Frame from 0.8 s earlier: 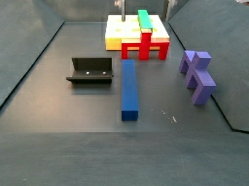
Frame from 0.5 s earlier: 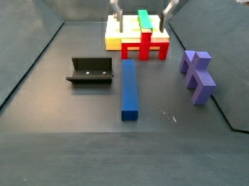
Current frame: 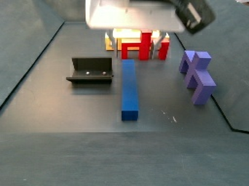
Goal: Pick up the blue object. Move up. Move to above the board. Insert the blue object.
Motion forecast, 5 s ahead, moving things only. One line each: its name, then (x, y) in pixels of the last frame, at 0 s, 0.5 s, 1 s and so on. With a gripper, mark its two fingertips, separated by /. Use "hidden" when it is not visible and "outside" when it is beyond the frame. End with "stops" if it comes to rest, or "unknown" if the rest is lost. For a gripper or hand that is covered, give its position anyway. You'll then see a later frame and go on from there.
long blue block: (129, 89) (129, 89) (129, 89) (139, 88) (141, 86) (143, 86) (144, 76) (147, 41) hidden hidden hidden
gripper: (116, 57)/(149, 58) (119, 78)/(149, 79) (120, 87)/(149, 87) (129, 86)/(142, 86) (131, 83)/(144, 83) (133, 83)/(145, 83) (133, 78)/(147, 78) (136, 41)/(153, 41) outside outside outside

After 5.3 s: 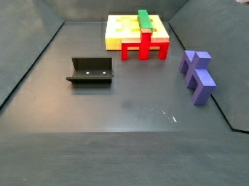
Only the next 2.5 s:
long blue block: hidden hidden (123, 3) (124, 12) (125, 20) (127, 23)
gripper: outside outside outside (119, 13)/(128, 13) (120, 22)/(129, 22) (122, 24)/(130, 24)

